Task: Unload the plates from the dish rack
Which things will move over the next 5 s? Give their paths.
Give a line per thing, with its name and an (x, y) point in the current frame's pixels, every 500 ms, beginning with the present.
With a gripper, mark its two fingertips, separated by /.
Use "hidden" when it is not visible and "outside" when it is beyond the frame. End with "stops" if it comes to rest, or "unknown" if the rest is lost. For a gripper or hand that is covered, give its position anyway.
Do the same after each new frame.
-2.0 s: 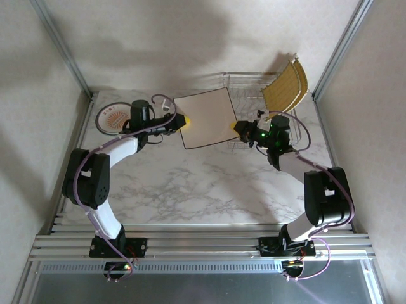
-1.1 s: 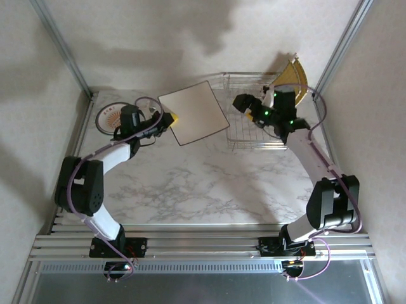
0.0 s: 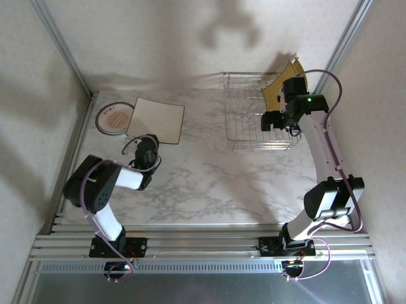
white square plate with dark rim: (156, 121) (169, 111) (168, 114) (167, 117) (167, 119) stops
robot's left gripper: (152, 135)/(152, 134) (166, 125)/(166, 124) (166, 125)/(166, 125) (165, 132)/(165, 131) (166, 131)/(166, 125) (164, 135)/(165, 123) (164, 137)/(168, 118) (162, 140)/(171, 122) (151, 117)/(173, 110) (146, 119)/(170, 122) (141, 118)/(165, 122)
robot's right gripper: (268, 127)/(293, 128) (266, 130)/(290, 130) (264, 130)/(289, 130) (264, 130)/(288, 130) (264, 130)/(288, 130) (265, 129)/(289, 130) (265, 130)/(289, 131) (267, 128)/(292, 130) (275, 109)/(301, 110) (280, 87)/(304, 87) (282, 87)/(304, 87)

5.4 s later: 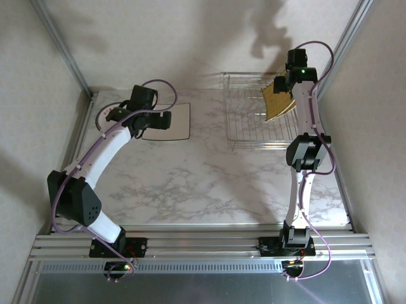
square bamboo plate: (282, 91) (280, 90) (277, 90) (276, 89) (282, 87) (285, 84) (272, 97) (252, 111) (237, 115) (228, 112) (218, 114)
robot's left gripper: (141, 115)/(165, 118) (140, 115)/(164, 118) (142, 116)/(165, 119) (141, 118)/(164, 120) (140, 124)/(163, 125) (139, 123)/(162, 125) (139, 125)/(162, 126) (142, 127)/(165, 128) (159, 124)/(179, 125) (184, 122)/(193, 121) (191, 121)/(196, 119)
robot's right gripper: (281, 88)/(300, 89) (285, 89)/(296, 90) (288, 90)/(292, 90) (287, 88)/(289, 89) (297, 84)/(300, 85) (304, 84)/(307, 85) (292, 104)/(295, 105) (270, 122)/(273, 124) (258, 129)/(259, 131) (248, 124)/(249, 125) (238, 125)/(239, 127)

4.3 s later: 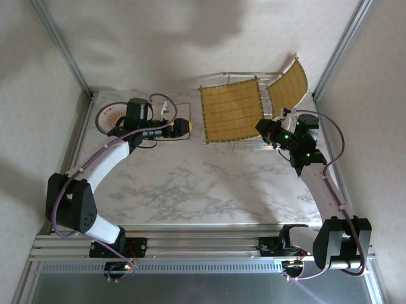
square bamboo plate: (232, 111) (222, 113) (214, 113) (213, 113) (208, 110) (196, 104) (175, 102) (159, 107) (157, 117) (163, 115) (165, 114)
robot's left gripper: (177, 127)/(191, 126) (189, 120)/(196, 118) (192, 118)/(195, 117) (192, 117)/(193, 116) (189, 117)/(190, 116) (178, 107)/(178, 106) (160, 109)/(161, 108) (148, 122)/(148, 120) (151, 130)/(151, 129) (160, 125)/(160, 124) (162, 125)/(162, 123)
robot's right gripper: (253, 124)/(254, 126) (240, 126)/(241, 127) (237, 125)/(237, 127) (234, 122)/(234, 124) (231, 112)/(241, 123) (260, 116)/(279, 125) (272, 124)/(296, 130) (273, 126)/(298, 130) (272, 126)/(296, 129) stops

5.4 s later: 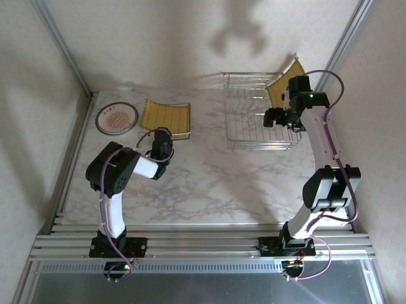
robot's left gripper: (162, 129)/(163, 128) (164, 130)/(164, 128) (160, 134)/(161, 131) (161, 140)/(164, 128) (162, 143)/(171, 129) (164, 143)/(174, 129) (165, 140)/(176, 125) (152, 129)/(169, 115) (144, 103)/(168, 103) (142, 119)/(164, 121) (141, 115)/(162, 117)
robot's right gripper: (269, 124)/(293, 127) (269, 124)/(293, 127) (268, 124)/(292, 127) (268, 124)/(291, 127) (267, 124)/(290, 127) (265, 123)/(287, 127) (265, 123)/(287, 127) (274, 113)/(298, 118) (291, 97)/(314, 102) (291, 88)/(310, 91) (295, 86)/(307, 88)

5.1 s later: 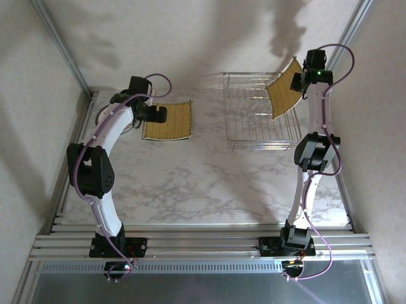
square bamboo plate: (286, 89) (285, 88) (288, 85) (290, 84) (268, 98) (236, 112) (223, 113) (213, 113) (208, 113) (195, 113) (173, 109)
robot's left gripper: (140, 115)/(162, 117) (140, 115)/(162, 117) (141, 117)/(163, 119) (140, 123)/(161, 124) (139, 129)/(161, 129) (162, 125)/(181, 125) (184, 124)/(194, 123) (187, 122)/(190, 121) (188, 119)/(188, 118) (176, 118)/(176, 117) (155, 122)/(155, 121)
robot's right gripper: (296, 85)/(306, 87) (301, 86)/(303, 87) (300, 85)/(302, 86) (315, 76)/(318, 77) (285, 107)/(286, 108) (265, 123)/(266, 124) (248, 123)/(249, 124) (242, 121)/(243, 122) (239, 118)/(241, 122) (248, 105)/(265, 115) (267, 119)/(290, 124)

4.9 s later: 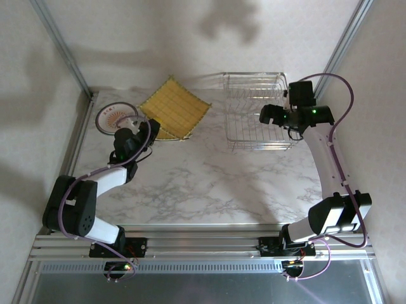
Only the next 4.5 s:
square bamboo plate: (174, 109) (165, 112) (163, 113) (164, 115) (165, 117) (166, 119) stops
robot's left gripper: (159, 120)/(159, 120) (154, 125)/(154, 124) (158, 124)/(158, 124) (161, 126)/(161, 125) (161, 130)/(161, 127) (161, 136)/(163, 124) (159, 139)/(165, 122) (158, 143)/(169, 126) (135, 130)/(155, 123) (100, 157)/(123, 148)
robot's right gripper: (266, 117)/(289, 123) (267, 122)/(292, 127) (265, 124)/(289, 128) (261, 124)/(284, 127) (259, 122)/(282, 126) (259, 121)/(282, 125) (260, 120)/(283, 124) (260, 118)/(283, 122) (257, 147)/(279, 146) (256, 157)/(277, 155)

